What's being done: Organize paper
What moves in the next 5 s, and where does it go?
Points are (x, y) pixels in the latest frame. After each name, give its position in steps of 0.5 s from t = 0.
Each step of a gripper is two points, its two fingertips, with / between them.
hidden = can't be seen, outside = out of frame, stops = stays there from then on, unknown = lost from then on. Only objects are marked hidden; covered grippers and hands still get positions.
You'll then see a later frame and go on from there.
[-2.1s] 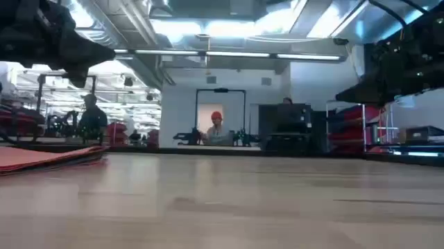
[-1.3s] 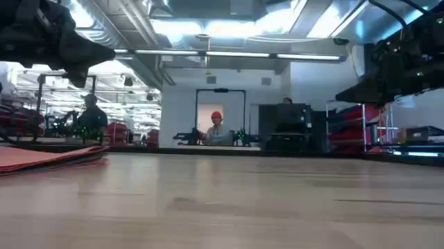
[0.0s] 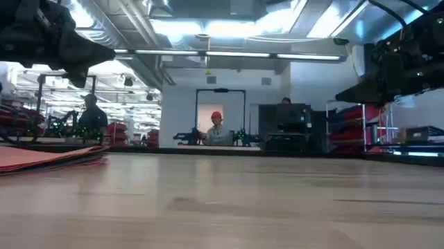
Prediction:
left gripper: (115, 55)/(114, 52) (115, 55)/(114, 52) (115, 55)/(114, 52) (115, 55)/(115, 52) (118, 56)/(117, 52) (123, 58)/(122, 55) (115, 78)/(118, 75) (105, 102)/(111, 100) (95, 127)/(105, 124) (90, 138)/(101, 136) (86, 149)/(100, 146)

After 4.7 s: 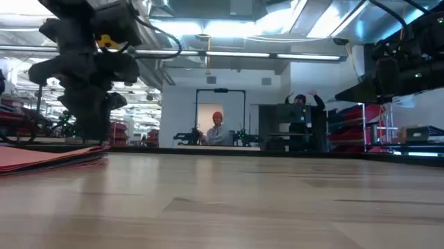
orange paper sheet: (36, 156) (36, 157) (38, 156) (40, 156) (41, 156) (41, 156) (41, 156) (41, 156) (54, 156) (74, 157) (85, 162)
left gripper: (89, 143)/(101, 142) (85, 152)/(98, 149) (101, 148)/(108, 146) (110, 146)/(115, 144) (114, 139)/(120, 141) (108, 134)/(120, 140) (106, 141)/(121, 143) (111, 148)/(120, 147) (145, 143)/(149, 141) (197, 132)/(201, 129) (235, 124)/(239, 122)
right gripper: (336, 99)/(336, 95) (336, 99)/(336, 95) (336, 99)/(336, 95) (336, 99)/(336, 95) (336, 99)/(336, 95) (336, 99)/(336, 95) (336, 99)/(336, 95) (336, 99)/(336, 95) (336, 97)/(335, 94) (335, 94)/(335, 91) (334, 90)/(334, 86)

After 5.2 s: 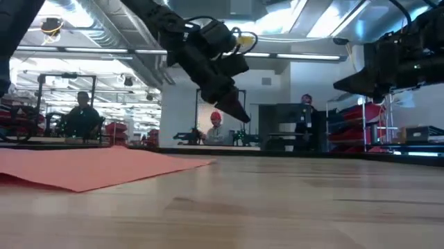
orange paper sheet: (87, 165) (87, 165) (87, 165) (87, 165) (87, 165) (89, 165) (102, 165) (114, 165) (133, 165) (142, 165) (144, 165)
left gripper: (247, 122)/(250, 120) (208, 131)/(212, 129) (180, 138)/(184, 137) (178, 163)/(182, 161) (195, 164)/(199, 163) (216, 159)/(220, 158) (199, 161)/(203, 160) (182, 164)/(186, 162) (204, 163)/(209, 162) (205, 155)/(209, 154) (176, 165)/(180, 164)
right gripper: (334, 87)/(334, 84) (334, 78)/(334, 74) (334, 87)/(334, 83) (334, 102)/(333, 98) (334, 102)/(333, 98) (334, 102)/(333, 99) (334, 103)/(334, 99) (335, 104)/(334, 100) (335, 103)/(334, 99) (335, 95)/(334, 92) (337, 95)/(336, 91)

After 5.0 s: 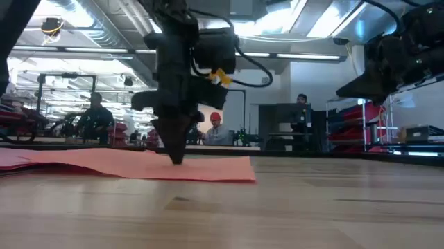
orange paper sheet: (144, 165) (223, 167) (223, 167) (223, 167) (223, 167) (225, 167) (247, 166) (285, 165) (314, 164) (333, 163) (340, 163)
left gripper: (176, 165)/(180, 164) (226, 162)/(230, 160) (252, 142)/(255, 140) (244, 104)/(246, 101) (219, 87)/(221, 84) (206, 86)/(207, 82) (201, 86)/(202, 82) stops
right gripper: (337, 95)/(336, 91) (337, 87)/(336, 83) (335, 76)/(334, 73) (309, 78)/(308, 74) (271, 113)/(269, 110) (259, 151)/(256, 149) (270, 166)/(266, 164) (301, 165)/(297, 164) (327, 164)/(323, 163) (339, 159)/(335, 158) (329, 142)/(325, 141)

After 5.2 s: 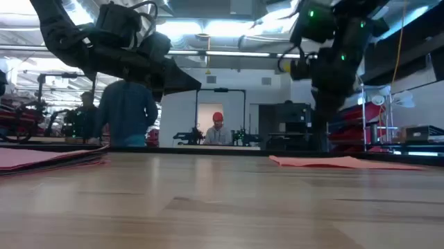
orange paper sheet: (340, 163) (345, 163) (366, 163) stops
left gripper: (200, 88)/(201, 84) (199, 91)/(201, 87) (199, 91)/(201, 87) (199, 91)/(201, 87) (199, 91)/(201, 87) (199, 91)/(201, 87) (199, 91)/(201, 87) (199, 91)/(201, 87) (198, 93)/(200, 89) (198, 94)/(199, 90) (196, 98)/(197, 94)
right gripper: (319, 133)/(316, 131) (356, 166)/(352, 165) (378, 166)/(374, 165) (378, 166)/(374, 165) (371, 162)/(368, 161) (352, 154)/(348, 153) (335, 151)/(332, 150) (332, 160)/(328, 159) (332, 160)/(328, 159) (332, 160)/(329, 158) (321, 150)/(317, 148)

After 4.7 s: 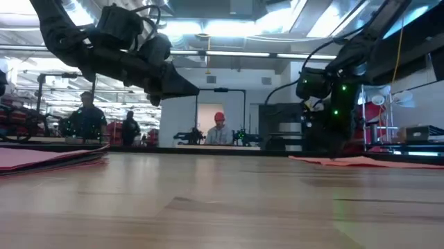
stack of pink and multicolored paper: (42, 161) (42, 161) (42, 161) (42, 161) (42, 161) (42, 161) (42, 161) (42, 161) (41, 161) (46, 160) (62, 166)
left gripper: (198, 94)/(199, 90) (195, 101)/(196, 97) (179, 123)/(182, 120) (165, 134)/(168, 131) (153, 143)/(157, 140) (148, 146)/(152, 144) stops
right gripper: (333, 159)/(330, 158) (312, 143)/(309, 141) (268, 118)/(264, 113) (203, 105)/(197, 95) (161, 119)/(151, 111) (139, 133)/(127, 124) (125, 141)/(115, 131) (112, 150)/(103, 138) (100, 151)/(97, 146) (111, 143)/(109, 140) (141, 136)/(138, 133)

